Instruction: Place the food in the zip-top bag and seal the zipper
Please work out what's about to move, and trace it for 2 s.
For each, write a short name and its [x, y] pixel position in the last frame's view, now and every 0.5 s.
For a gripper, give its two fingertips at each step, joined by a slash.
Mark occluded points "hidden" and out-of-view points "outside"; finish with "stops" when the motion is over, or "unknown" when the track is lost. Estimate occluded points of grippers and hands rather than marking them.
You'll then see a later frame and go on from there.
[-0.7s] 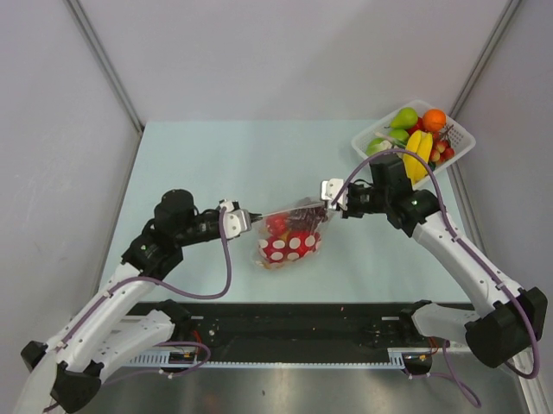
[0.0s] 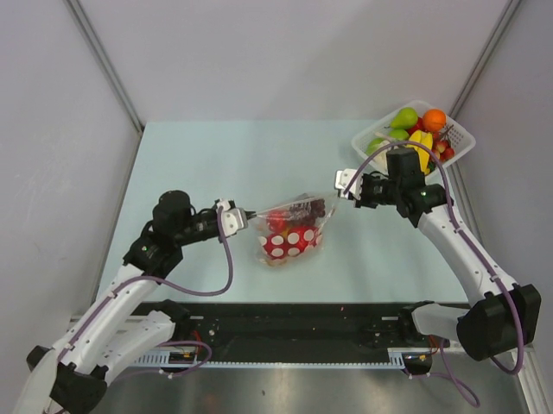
clear zip-top bag of toy food: [292, 229] [290, 175] [287, 195] [286, 219] [286, 223]
left gripper: [257, 216]/[257, 213] [252, 173]/[253, 170] [248, 206]/[249, 202] [244, 244]/[240, 225] [242, 243]/[230, 215]
right gripper: [339, 197]/[338, 193] [333, 160]/[332, 157] [325, 201]/[323, 197] [341, 243]/[327, 216] [359, 252]/[342, 210]

